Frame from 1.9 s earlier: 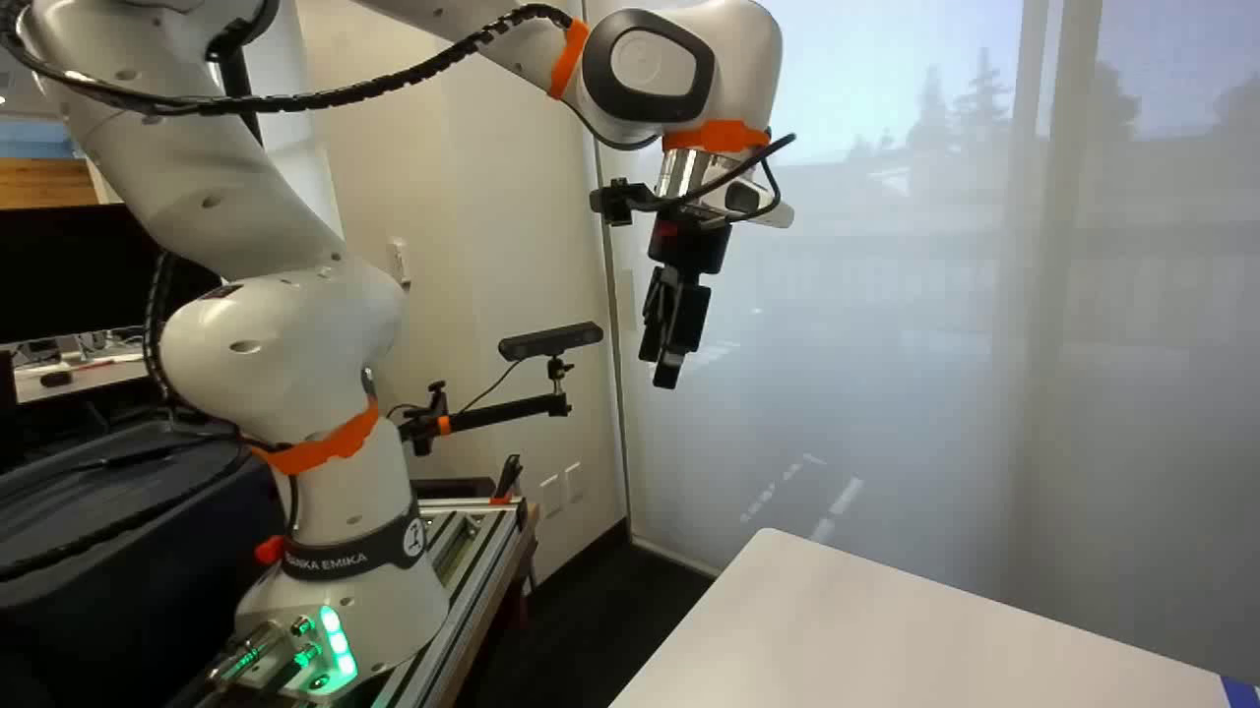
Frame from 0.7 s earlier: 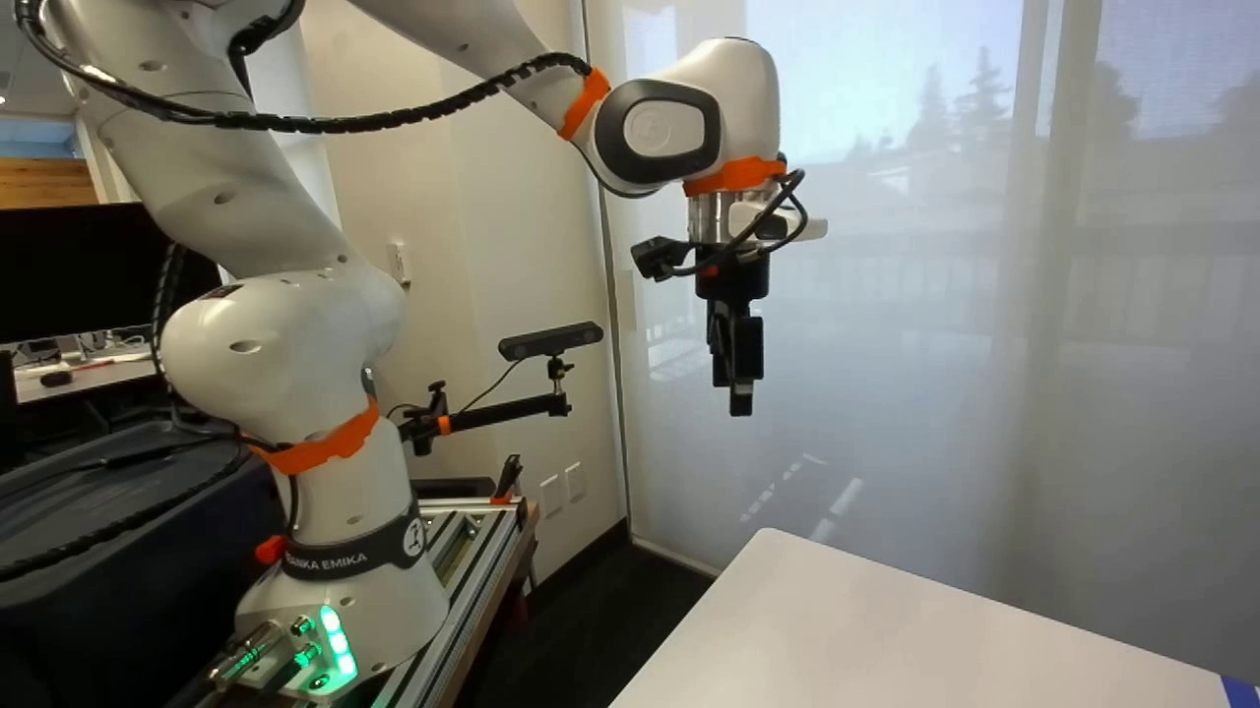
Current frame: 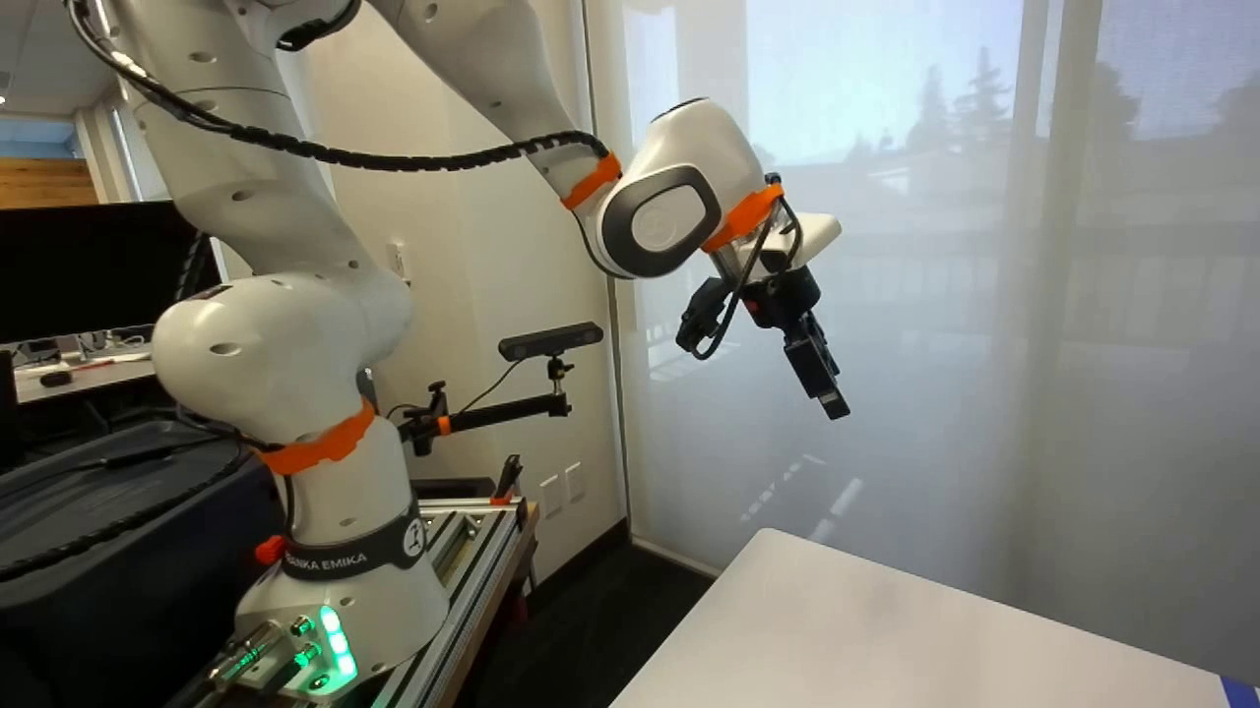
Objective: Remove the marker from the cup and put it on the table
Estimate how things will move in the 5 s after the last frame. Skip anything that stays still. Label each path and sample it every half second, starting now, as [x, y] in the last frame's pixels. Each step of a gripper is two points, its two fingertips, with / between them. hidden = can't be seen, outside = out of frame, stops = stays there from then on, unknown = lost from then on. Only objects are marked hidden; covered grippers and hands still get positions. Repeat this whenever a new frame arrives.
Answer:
gripper: [844, 410]/[833, 374] [979, 369]/[962, 327] [1040, 348]/[1035, 305] [1033, 361]/[1028, 317] [1031, 409]/[1030, 363] [1041, 482]/[1045, 430] [1101, 549]/[1104, 490] [1217, 637]/[1223, 564] outside stops

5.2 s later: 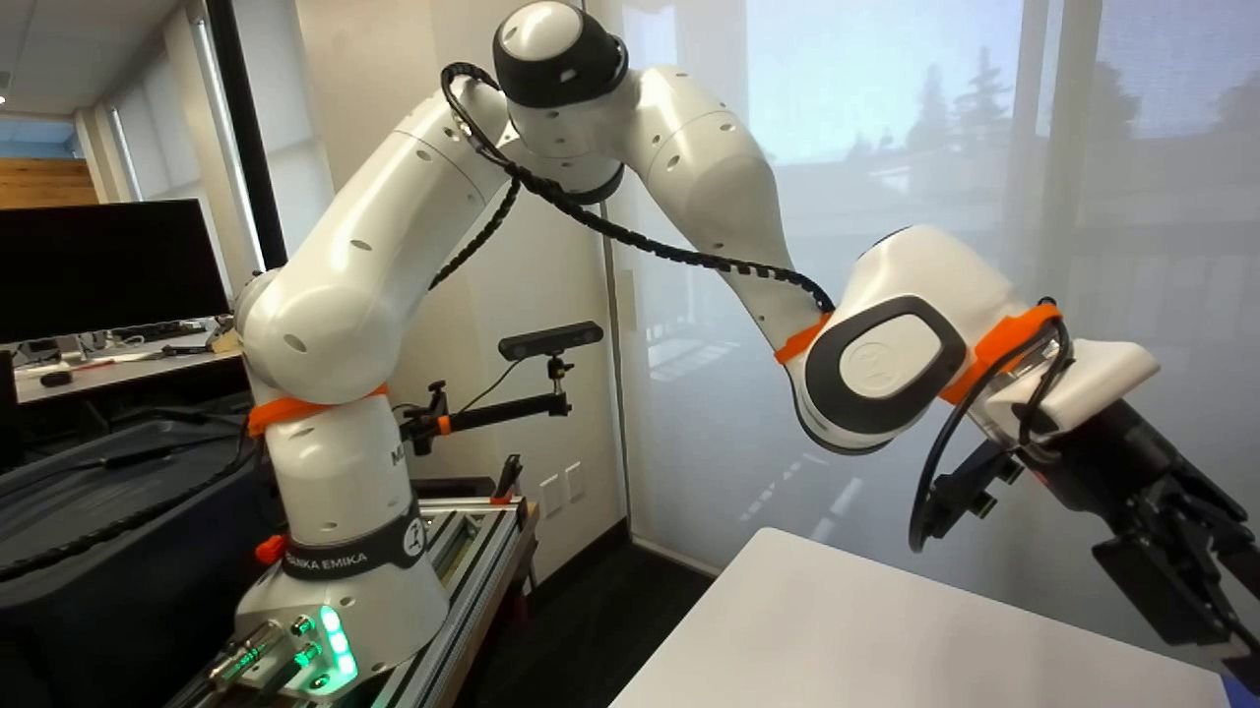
gripper: outside outside/[1208, 637] [1224, 703]/[1211, 630] outside/[1217, 684] outside outside outside outside outside outside outside

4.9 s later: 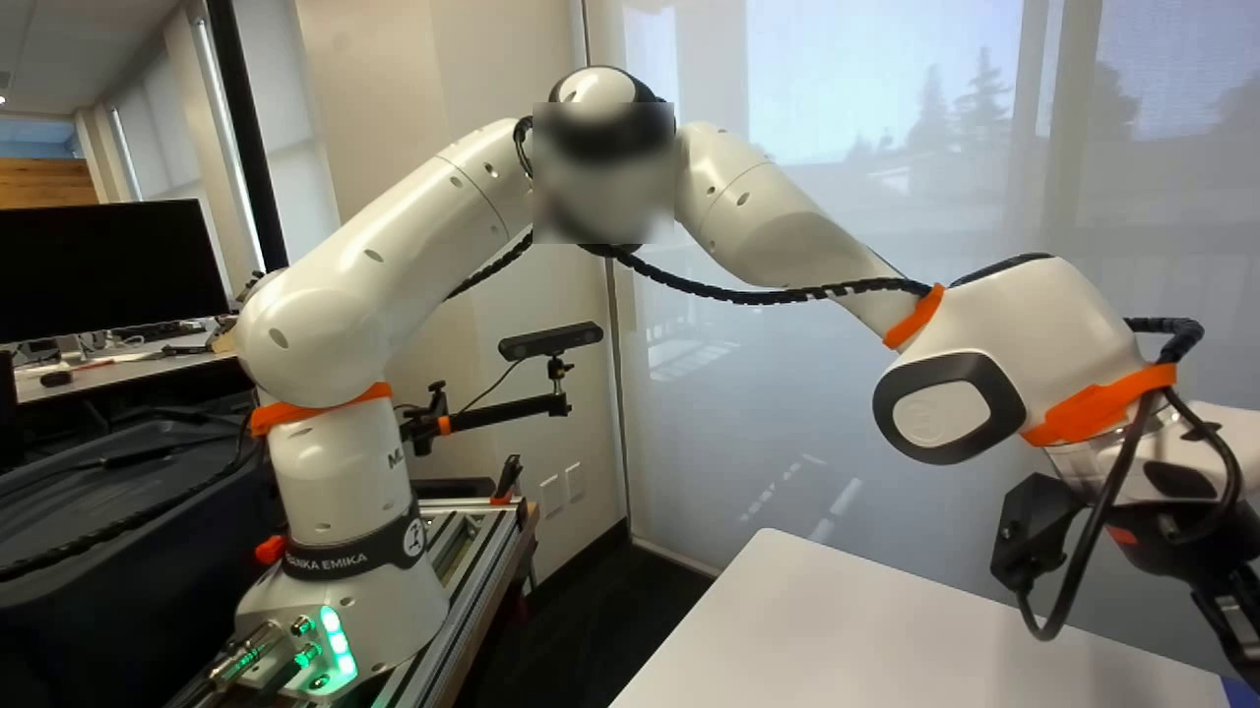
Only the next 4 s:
red and white marker: hidden [1165, 618] [1084, 621] [999, 665] hidden hidden hidden hidden hidden
gripper: outside [1254, 661]/[1243, 644] [1110, 634]/[1101, 619] [1023, 683]/[1015, 668] outside outside [1056, 706]/[1011, 645] [1091, 662]/[1051, 598] [1001, 654]/[988, 589]

